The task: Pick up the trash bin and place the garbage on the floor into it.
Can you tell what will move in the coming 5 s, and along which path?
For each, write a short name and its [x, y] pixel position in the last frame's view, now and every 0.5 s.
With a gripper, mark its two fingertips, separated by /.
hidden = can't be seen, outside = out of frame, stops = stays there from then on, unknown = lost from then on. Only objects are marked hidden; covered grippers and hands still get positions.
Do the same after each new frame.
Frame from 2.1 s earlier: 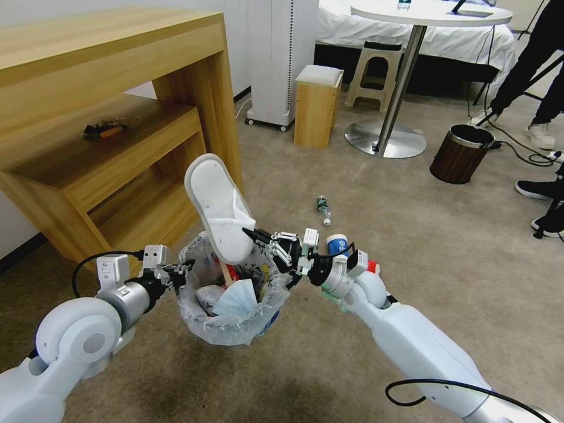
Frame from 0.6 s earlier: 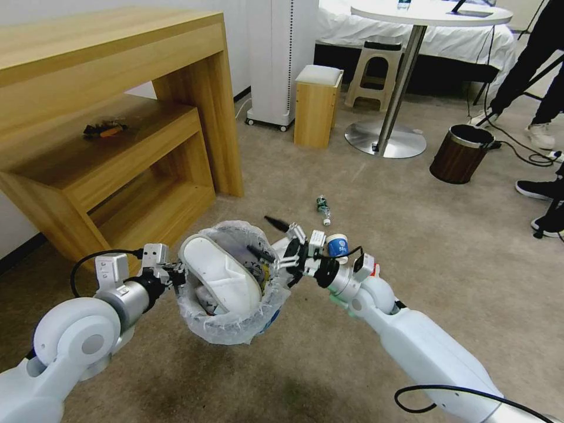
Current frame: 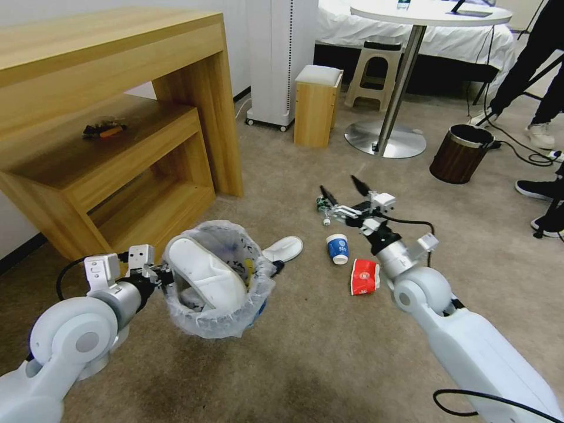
trash bin with plastic liner: [220, 279] [186, 264] [181, 262] [187, 263] [191, 263] [192, 263] stops
white slipper: [207, 273] [175, 262] [169, 258] [175, 259] [179, 259] stops
crushed red paper cup: [365, 277] [365, 277] [365, 277] [365, 278] [372, 303] [375, 313] stops
blue paper cup: [337, 249] [337, 249] [337, 249] [338, 250] [343, 271] [345, 279] stops
white slipper: [275, 253] [275, 253] [275, 253] [275, 255] [275, 275] [275, 284] stops
robot's left gripper: [175, 263]/[175, 263] [141, 256]/[141, 256] [135, 253]/[135, 253] [140, 253]/[140, 253] [145, 253]/[145, 253] stops
robot's right gripper: [356, 178]/[325, 188] [402, 181]/[365, 186] [414, 188]/[377, 192] [414, 190]/[378, 194] [411, 192]/[375, 195] [406, 200]/[371, 203] [400, 255]/[367, 254] [388, 294]/[358, 290] [389, 308]/[359, 304] [403, 308]/[372, 302] [399, 314]/[369, 309]

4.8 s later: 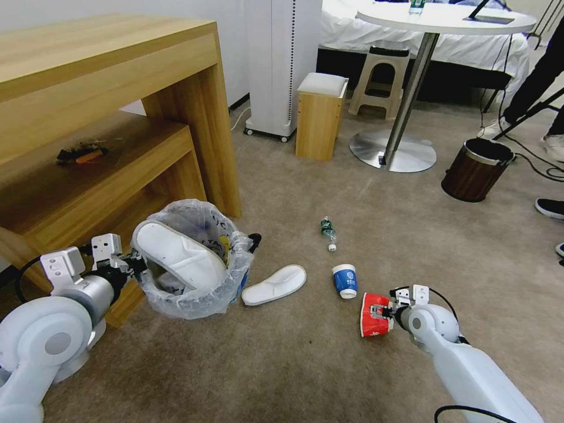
trash bin with plastic liner: [196, 259] [195, 260] [194, 260] [192, 260] [192, 260] [194, 263] [217, 277] [238, 289] [244, 293] [242, 291] [236, 287]
white slipper: [182, 256] [181, 256] [180, 257] [179, 257] [179, 257] [182, 261] [205, 272] [225, 282] [230, 286] [228, 284] [222, 281]
crushed red paper cup: [376, 315] [376, 315] [376, 315] [374, 315] [375, 308] [371, 235] [345, 203] [313, 182] [270, 201] [255, 220] [244, 243]
robot's left gripper: [147, 249]/[148, 249] [147, 250]/[147, 250] [146, 250]/[147, 250] [146, 250]/[146, 250] [146, 250]/[146, 250] [148, 253]/[148, 253] [168, 261]/[169, 261] [196, 269]/[196, 269] [200, 273]/[200, 273] [199, 270]/[199, 270] [197, 269]/[197, 269]
robot's right gripper: [402, 313]/[371, 307] [398, 316]/[368, 311] [389, 317]/[367, 314] [383, 315]/[377, 314] [381, 305]/[381, 305] [378, 236]/[378, 236] [366, 186]/[366, 186] [321, 185]/[321, 185] [273, 202]/[273, 202] [259, 223]/[259, 223] [259, 224]/[252, 239]

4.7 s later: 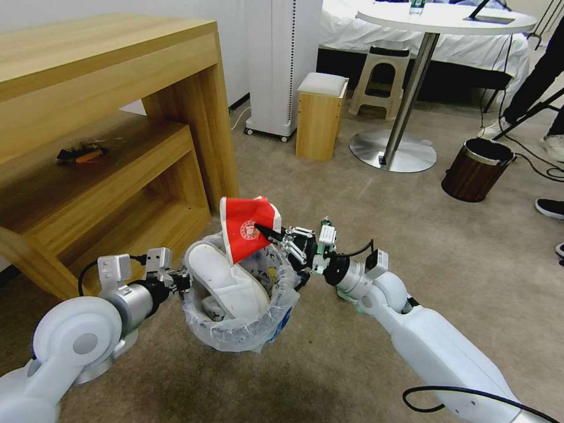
trash bin with plastic liner: [241, 290] [232, 286] [224, 281] [209, 275] [190, 269] [191, 268] [195, 269] [197, 270] stops
white slipper: [227, 283] [218, 279] [208, 276] [194, 271] [176, 265] [177, 264] [180, 266] stops
crushed red paper cup: [249, 227] [240, 254] [231, 281] [218, 287] [202, 280] [203, 279] [207, 280] stops
blue paper cup: hidden hidden [345, 281] [345, 281] [345, 281] [345, 281] [347, 291] [350, 300] [353, 313] [359, 336] [361, 349]
white slipper: hidden hidden [276, 286] [276, 286] [276, 286] [276, 286] [276, 295] [276, 306] [276, 318] [276, 341] [275, 354]
robot's left gripper: [198, 269]/[198, 269] [196, 269]/[196, 269] [191, 266]/[191, 266] [159, 261]/[159, 261] [144, 259]/[144, 259] [145, 258]/[145, 258] [151, 259]/[151, 259] stops
robot's right gripper: [259, 225]/[257, 228] [261, 221]/[250, 246] [272, 210]/[256, 247] [343, 181]/[314, 191] [374, 186]/[343, 194] [381, 190]/[351, 197] [379, 191]/[350, 198] [378, 191]/[348, 198] [377, 191]/[347, 198] [377, 191]/[348, 198] [376, 196]/[346, 202]

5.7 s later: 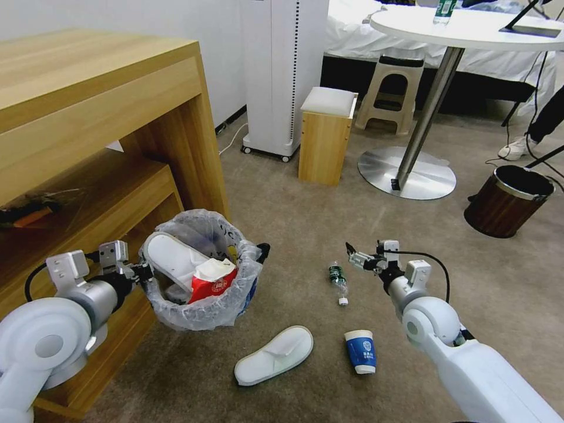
trash bin with plastic liner: [202, 270] [210, 278] [218, 286] [215, 283] [213, 282] [213, 281] [212, 280] [212, 280] [213, 282] [217, 289] [225, 301]
white slipper: [185, 267] [192, 274] [200, 281] [196, 278] [195, 277] [194, 276] [194, 275] [194, 275] [195, 277] [199, 284] [207, 294]
crushed red paper cup: [213, 281] [220, 290] [227, 298] [224, 294] [222, 293] [221, 293] [221, 292] [221, 292] [222, 293] [225, 300] [232, 313]
blue paper cup: [361, 352] [361, 352] [361, 352] [361, 352] [361, 352] [361, 352] [361, 352] [362, 349] [363, 330] [358, 270] [340, 204]
robot's left gripper: [156, 260]/[156, 260] [165, 269]/[165, 269] [171, 274]/[171, 274] [167, 270]/[167, 270] [166, 269]/[166, 269] [166, 268]/[166, 268] [165, 268]/[165, 268] [166, 268]/[166, 268] [166, 268]/[166, 268] [172, 276]/[172, 276] [181, 283]/[181, 283]
robot's right gripper: [379, 242]/[347, 244] [384, 269]/[353, 267] [382, 289]/[351, 286] [378, 317]/[348, 315] [383, 337]/[352, 337] [383, 350]/[352, 351] [374, 349]/[344, 351] [370, 350]/[352, 351] [365, 334]/[360, 334] [352, 251]/[352, 251] [332, 196]/[326, 198]

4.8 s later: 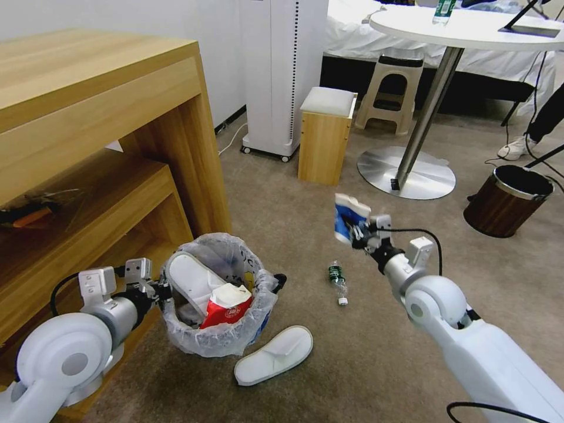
trash bin with plastic liner: [220, 295] [236, 304] [248, 305] [247, 304] [246, 302] [244, 301] [225, 291] [212, 284] [217, 284] [220, 286] [223, 287]
white slipper: [202, 289] [218, 297] [230, 297] [229, 295] [227, 293] [226, 294] [205, 286] [193, 278] [197, 279] [200, 280] [203, 281]
crushed red paper cup: [227, 307] [243, 316] [254, 317] [253, 315] [251, 313] [251, 314] [233, 303] [221, 297] [225, 297] [229, 298] [232, 299]
blue paper cup: [351, 219] [318, 190] [284, 192] [260, 221] [244, 249] [250, 279] [235, 277] [223, 271] [228, 271] [231, 272] [235, 273]
robot's left gripper: [175, 278]/[175, 278] [195, 286]/[196, 286] [208, 283]/[208, 283] [206, 280]/[206, 280] [203, 279]/[203, 279] [203, 279]/[203, 279] [185, 272]/[185, 272] [166, 264]/[166, 264] [172, 265]/[172, 264] [175, 266]/[175, 266] [177, 268]/[178, 268]
robot's right gripper: [343, 212]/[341, 212] [309, 182]/[303, 185] [272, 181]/[263, 188] [246, 213]/[239, 220] [242, 228]/[232, 239] [253, 233]/[234, 262] [289, 208]/[265, 233] [335, 236]/[308, 251] [334, 261]/[309, 279] [311, 293]/[295, 320] [304, 319]/[297, 352]

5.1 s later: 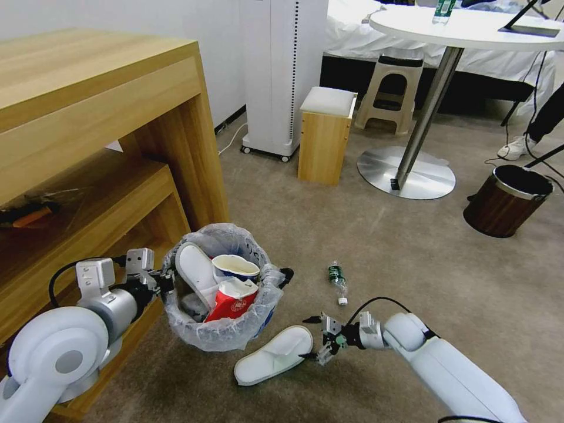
white slipper: [275, 356] [275, 356] [275, 356] [275, 356] [276, 353] [276, 353] [274, 349] [279, 333] [285, 315] [295, 288] [314, 224]
robot's right gripper: [305, 323]/[301, 357] [290, 321]/[290, 353] [286, 324]/[286, 355] [291, 338]/[295, 371] [297, 341]/[302, 373] [301, 336]/[303, 361] [297, 333]/[297, 346] [294, 331]/[294, 332] [297, 325]/[297, 325] [320, 294]/[320, 294] [336, 242]/[336, 242]

